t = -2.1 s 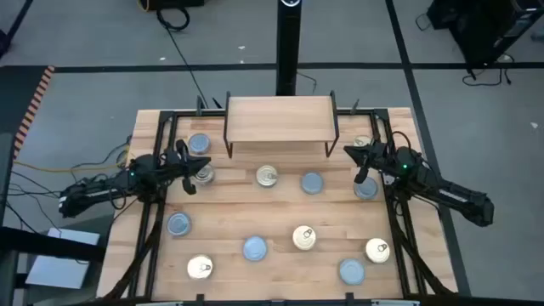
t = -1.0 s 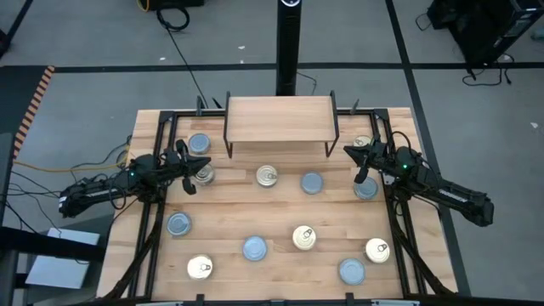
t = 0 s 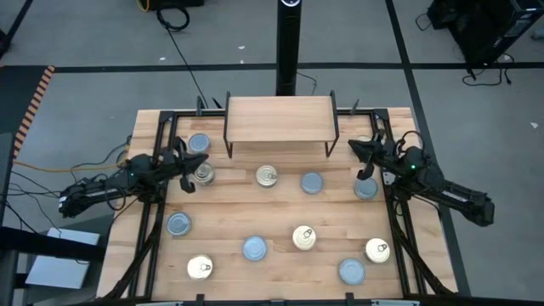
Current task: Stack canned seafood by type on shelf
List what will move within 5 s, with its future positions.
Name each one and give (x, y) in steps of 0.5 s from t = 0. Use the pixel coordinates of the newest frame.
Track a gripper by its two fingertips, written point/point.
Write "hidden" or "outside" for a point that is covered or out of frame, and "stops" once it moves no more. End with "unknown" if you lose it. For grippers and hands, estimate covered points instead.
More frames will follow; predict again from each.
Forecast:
robot's right gripper: (347, 143)/(347, 142) (329, 156)/(329, 155) (318, 167)/(318, 167) (355, 158)/(355, 158) (365, 141)/(365, 141) (364, 140)/(367, 138) (360, 158)/(364, 155) (358, 156)/(361, 153) (359, 156)/(363, 154) (367, 152)/(372, 151) (370, 139)/(374, 140)

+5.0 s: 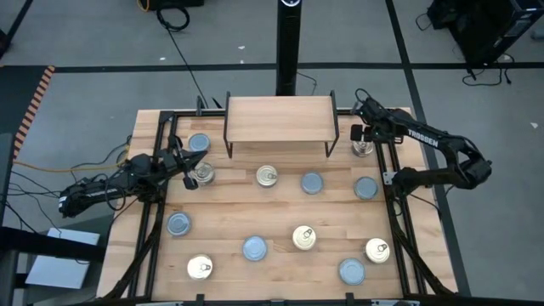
silver pull-tab can: (362, 146) (361, 146) (354, 155) (347, 166) (339, 178) (325, 189) (322, 193) (321, 193) (320, 192) (313, 188) (312, 188)
blue can: (312, 183) (312, 183) (312, 183) (312, 183) (312, 183) (304, 183) (301, 183) (301, 183) (300, 183) (294, 179) (293, 178)
robot's right gripper: (370, 139)/(374, 140) (369, 143)/(373, 143) (370, 151)/(370, 151) (364, 162)/(365, 162) (347, 174)/(347, 174) (337, 190)/(338, 190) (327, 185)/(333, 181) (328, 186)/(331, 184) (326, 185)/(326, 185) (319, 180)/(319, 180) (316, 184)/(316, 184)

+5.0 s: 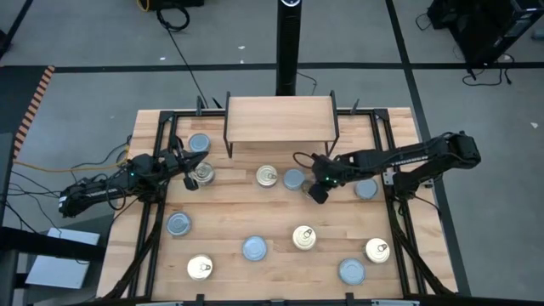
silver pull-tab can: (312, 188) (311, 189) (310, 190) (310, 191) (310, 192) (310, 192) (310, 192) (302, 192) (293, 191) (264, 141) (246, 109)
robot's left gripper: (208, 154)/(208, 154) (208, 153)/(208, 154) (208, 154)/(208, 154) (208, 154)/(209, 154) (216, 173)/(216, 174) (223, 178)/(223, 178) stops
robot's right gripper: (316, 184)/(316, 184) (310, 190)/(311, 189) (305, 192)/(313, 181) (308, 193)/(318, 178) (308, 196)/(317, 182) (308, 199)/(315, 184) (309, 199)/(315, 186) (309, 200)/(314, 190) (297, 197)/(301, 188) (265, 139)/(271, 133) (251, 108)/(255, 107)

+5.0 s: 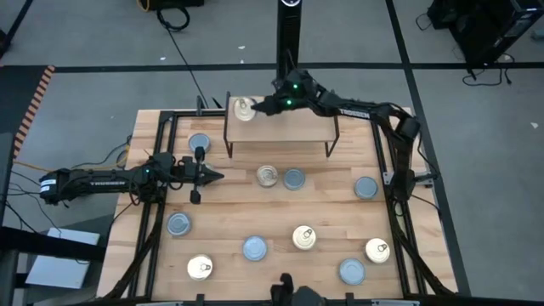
robot's right gripper: (251, 108)/(255, 107) (254, 107)/(259, 106) (254, 108)/(261, 107) (254, 108)/(262, 105) (254, 104)/(262, 97) (261, 116)/(262, 116) (259, 116)/(259, 115) (253, 114)/(253, 114) (252, 109)/(252, 109) (251, 107)/(251, 106) (251, 104)/(251, 104)

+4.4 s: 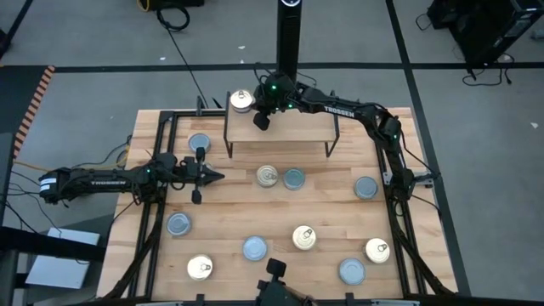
robot's left gripper: (225, 177)/(225, 177) (225, 177)/(225, 177) (225, 176)/(225, 177) (225, 174)/(225, 174) (225, 173)/(225, 173) (220, 192)/(219, 193) (200, 221)/(200, 221) (183, 227)/(183, 228) (193, 231)/(193, 231) (214, 218)/(214, 219) (234, 197)/(234, 198)
robot's right gripper: (251, 108)/(251, 108) (250, 104)/(251, 104) (251, 104)/(251, 104) (270, 140)/(270, 140) (278, 165)/(278, 165) (286, 172)/(286, 171) (286, 174)/(286, 174) (286, 172)/(286, 172) (288, 179)/(288, 178) stops

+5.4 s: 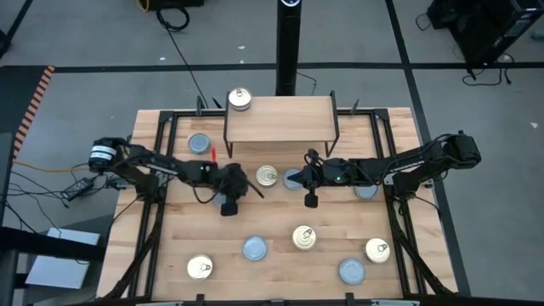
blue can: (223, 198) (224, 198) (224, 198) (225, 199) (234, 194) (244, 189) (247, 187) stops
robot's left gripper: (246, 194)/(246, 194) (231, 187)/(231, 187) (231, 184)/(230, 189) (230, 191)/(230, 193) (237, 190)/(237, 190) (245, 181)/(245, 181) (247, 181)/(247, 181) (245, 172)/(245, 175) (247, 176)/(247, 179) (245, 183)/(245, 183) (251, 178)/(251, 178)

